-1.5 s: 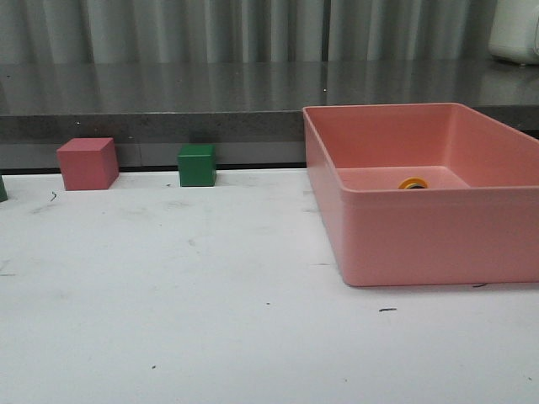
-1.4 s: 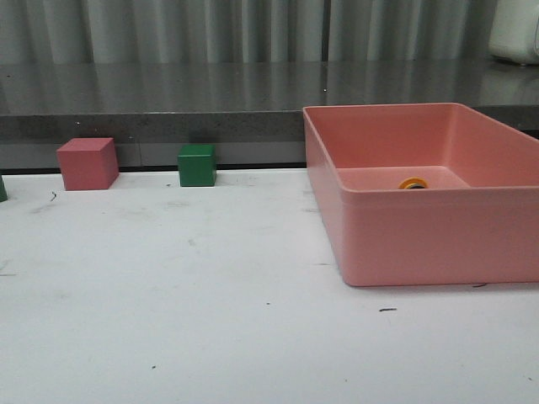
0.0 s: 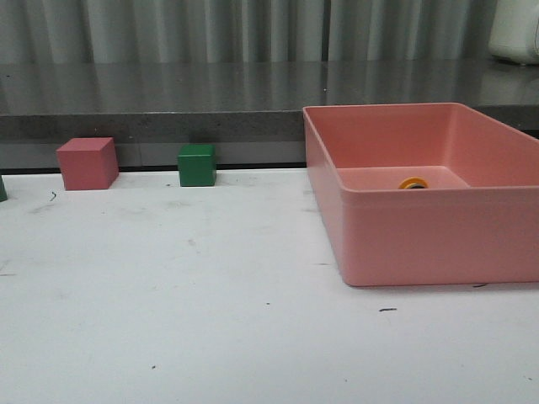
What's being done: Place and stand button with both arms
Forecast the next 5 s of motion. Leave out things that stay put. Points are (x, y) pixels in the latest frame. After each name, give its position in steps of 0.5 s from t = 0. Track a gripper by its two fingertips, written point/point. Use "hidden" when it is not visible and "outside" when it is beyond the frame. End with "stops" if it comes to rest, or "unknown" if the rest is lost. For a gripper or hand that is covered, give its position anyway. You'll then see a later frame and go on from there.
yellow-capped push button: (424, 208) (424, 208) (424, 208) (424, 208) (424, 208) (424, 208) (424, 208) (424, 208) hidden hidden (376, 139)
robot's right gripper: outside outside outside outside outside (475, 73)/outside (410, 154)/(467, 152) (399, 201)/(452, 199) (406, 213)/(437, 212) (410, 181)/(442, 181) (375, 101)/(410, 100)

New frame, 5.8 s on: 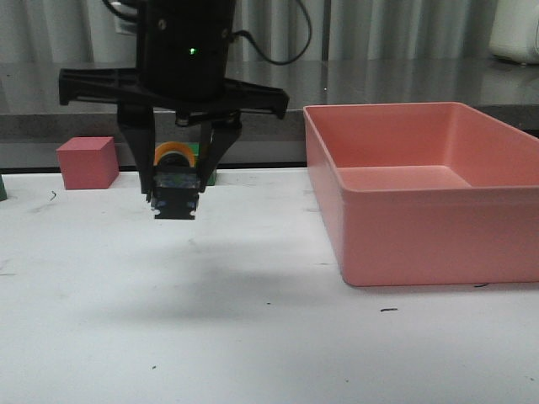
yellow-capped push button: (175, 181) (169, 207) (163, 234) (158, 255) stops
robot's right gripper: (152, 189)/(196, 190) (132, 235)/(172, 237) (136, 259)/(176, 260) (133, 259)/(177, 260) (136, 142)/(184, 142) outside outside outside stops

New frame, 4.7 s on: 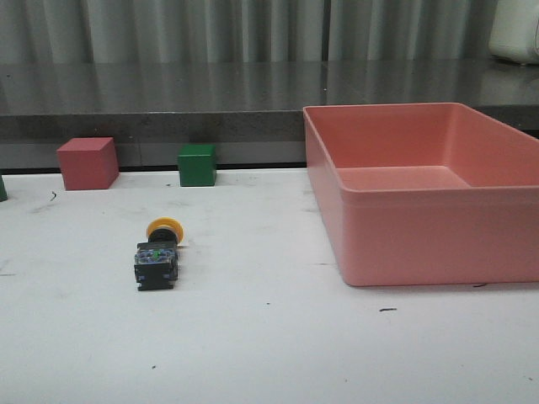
yellow-capped push button: (158, 255) (158, 255) (158, 255) (158, 255) (158, 255) (159, 255) (159, 248) (138, 205) (82, 129) (10, 115) (5, 172)
robot's left gripper: outside outside/(64, 50) (100, 165)/(164, 166) (113, 238)/(175, 239) (140, 248)/(196, 247) (156, 252)/(197, 249) (161, 252)/(195, 249) (155, 240)/(186, 239) (87, 111)/(121, 115) (16, 92)/(51, 92) (3, 149)/(36, 147)

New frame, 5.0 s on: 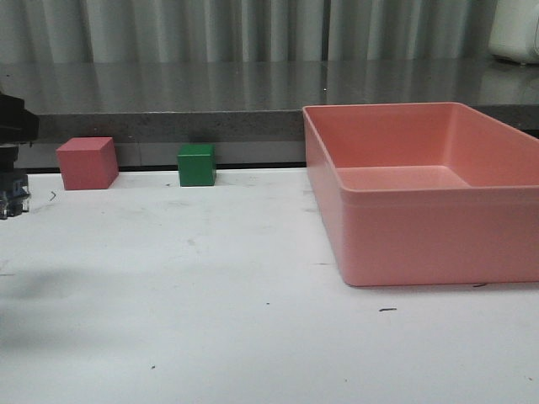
yellow-capped push button: (4, 175) (22, 172) (40, 195) (49, 224) (48, 234) stops
robot's left gripper: (3, 147)/(37, 146) (13, 131)/(44, 128) (45, 167)/(73, 163) (57, 213)/(84, 210) (53, 213)/(90, 209) (18, 157)/(62, 157) outside outside stops

